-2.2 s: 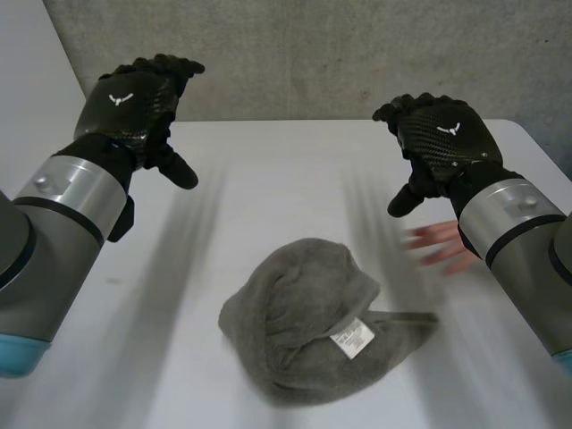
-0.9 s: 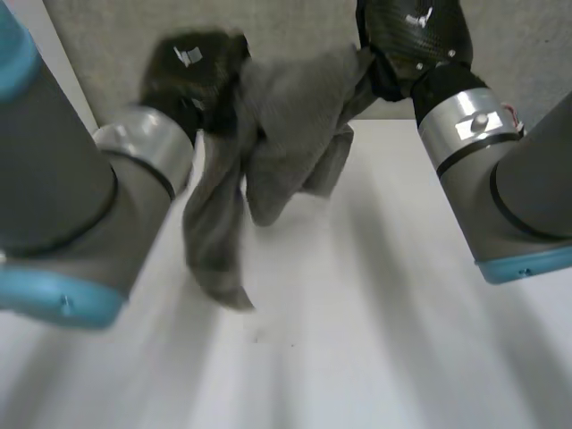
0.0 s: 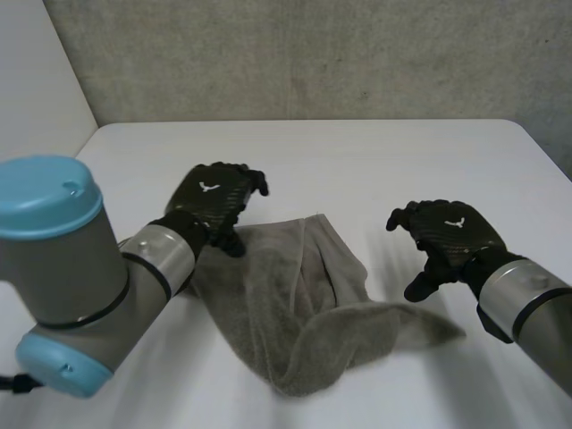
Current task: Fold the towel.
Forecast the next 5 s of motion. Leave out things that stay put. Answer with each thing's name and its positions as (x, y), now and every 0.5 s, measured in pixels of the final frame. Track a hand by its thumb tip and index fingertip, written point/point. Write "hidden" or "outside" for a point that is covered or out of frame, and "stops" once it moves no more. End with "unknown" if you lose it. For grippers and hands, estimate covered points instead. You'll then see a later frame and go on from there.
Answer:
gray towel: (300, 304) (300, 306) (302, 220) (299, 138) (286, 255) (285, 239) (285, 224) (284, 208) (295, 122) (306, 35) (300, 92)
left robot hand: (239, 252)/(265, 192) (262, 296)/(299, 257) (234, 193)/(259, 163) (190, 115)/(204, 80) (199, 317)/(225, 270) (180, 266)/(200, 225) (161, 214)/(175, 181) (141, 163)/(150, 136) outside outside outside
right robot hand: (410, 296)/(390, 227) (416, 335)/(388, 276) (423, 232)/(404, 192) (438, 138)/(421, 92) (399, 306)/(373, 267) (414, 276)/(389, 239) (428, 247)/(404, 210) (442, 217)/(420, 181) outside outside outside

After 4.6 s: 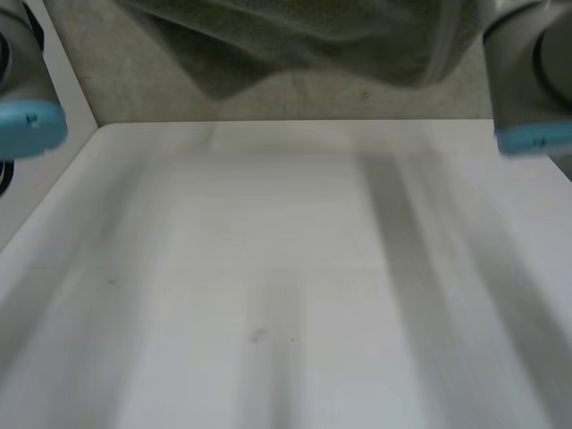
gray towel: (308, 18) (298, 111) (288, 204) (286, 223) (286, 222) (306, 196) (320, 207) (311, 246) (296, 226) (291, 218) (293, 217)
left robot hand: outside outside (149, 248)/(164, 179) (143, 278)/(176, 234) (141, 274)/(167, 247) (94, 185)/(116, 160) (86, 151)/(105, 130) (134, 211)/(146, 196) (148, 245)/(159, 227) (146, 254)/(155, 233) (137, 248)/(145, 226)
right robot hand: outside outside (408, 287)/(384, 256) (408, 288)/(384, 257) (408, 287)/(384, 255) (463, 183)/(436, 144) (481, 139)/(453, 100) (435, 206)/(410, 176) (411, 250)/(384, 219) (420, 276)/(403, 246) (439, 287)/(438, 257)

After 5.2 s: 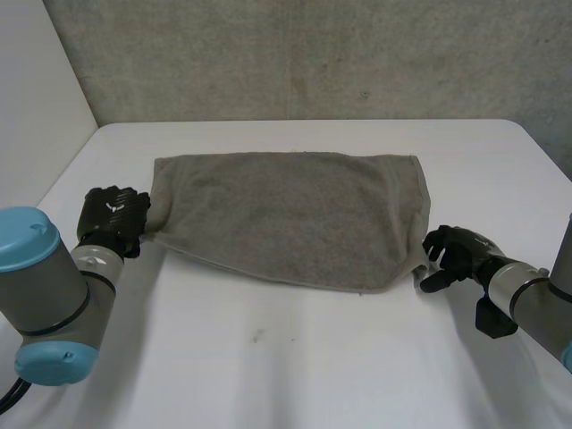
gray towel: (292, 218) (292, 218) (298, 230) (308, 249) (317, 248) (317, 220) (311, 13) (293, 181) (298, 212) (299, 224) (299, 224)
left robot hand: (138, 249)/(146, 227) (138, 250)/(146, 228) (131, 263)/(143, 239) (119, 285)/(137, 257) (144, 250)/(160, 223) (174, 200)/(184, 179) outside (160, 223)/(168, 202) (147, 276)/(169, 224) (134, 300)/(162, 245) (136, 307)/(158, 268)
right robot hand: (425, 287)/(429, 256) (427, 273)/(427, 252) (457, 268)/(445, 245) (504, 269)/(475, 235) (488, 231)/(464, 199) (450, 177)/(439, 150) outside (448, 207)/(427, 172) (473, 255)/(446, 215) (489, 271)/(461, 229) (491, 275)/(465, 233)

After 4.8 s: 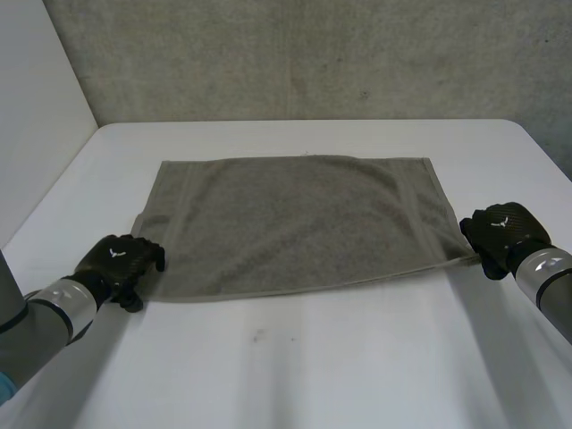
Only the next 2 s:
gray towel: (299, 224) (299, 224) (300, 224) (302, 243) (307, 258)
left robot hand: (136, 307)/(161, 267) (135, 307)/(154, 269) (134, 288)/(150, 263) (111, 307)/(131, 280) (118, 276)/(140, 248)
right robot hand: (492, 273)/(466, 231) (490, 276)/(463, 234) (488, 280)/(462, 238) (512, 301)/(477, 259) (513, 272)/(477, 235)

